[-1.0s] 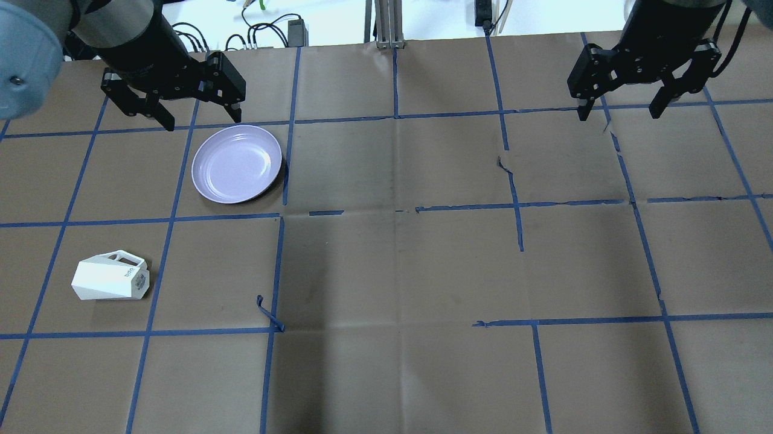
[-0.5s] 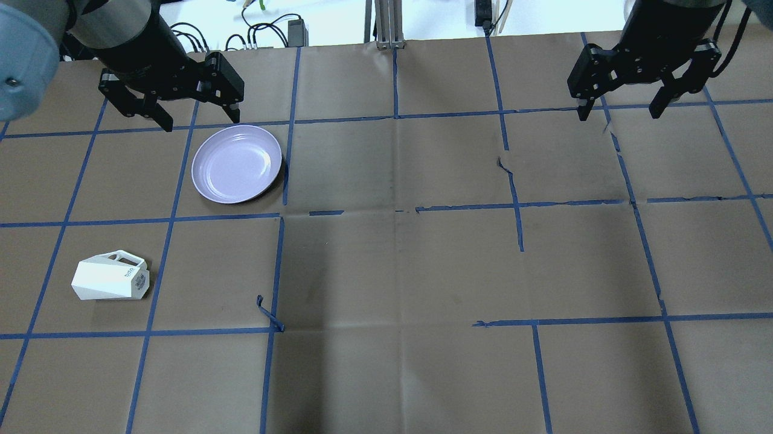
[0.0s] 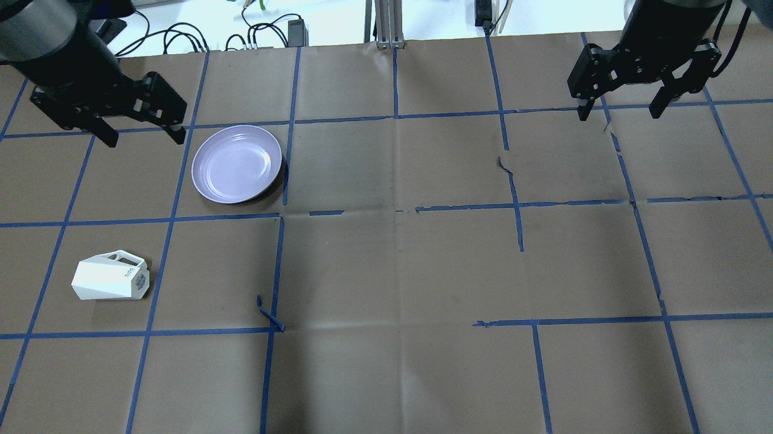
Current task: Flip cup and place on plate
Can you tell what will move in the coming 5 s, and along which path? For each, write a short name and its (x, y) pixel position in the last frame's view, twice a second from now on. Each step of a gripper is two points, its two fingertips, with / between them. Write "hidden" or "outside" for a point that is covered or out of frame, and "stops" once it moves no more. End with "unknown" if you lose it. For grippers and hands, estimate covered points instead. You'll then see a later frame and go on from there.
white faceted cup: (111, 276) (111, 276) (111, 276) (111, 276) (111, 276) (111, 276) (111, 276) (104, 263) (112, 223) (160, 169) (207, 153)
robot's left gripper: (117, 143)/(179, 140) outside/(46, 175) outside outside/(11, 235) (39, 257)/(51, 254) (75, 266)/(79, 264) (97, 273)/(98, 271) (98, 264)/(98, 263) (93, 217)/(93, 216) (162, 151)/(163, 151) (219, 146)/(220, 147)

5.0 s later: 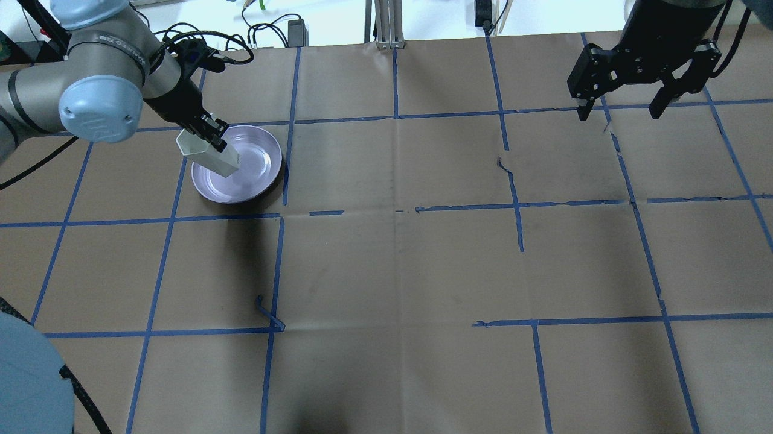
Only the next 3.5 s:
white faceted cup: (209, 153) (221, 160) (226, 169) (231, 171) stops
robot's left gripper: (220, 146)/(221, 147) (233, 156)/(234, 156) (237, 163)/(239, 164) (233, 158)/(247, 164) (219, 142)/(254, 155) (203, 128)/(248, 133) (189, 122)/(244, 124) (184, 145)/(242, 147)

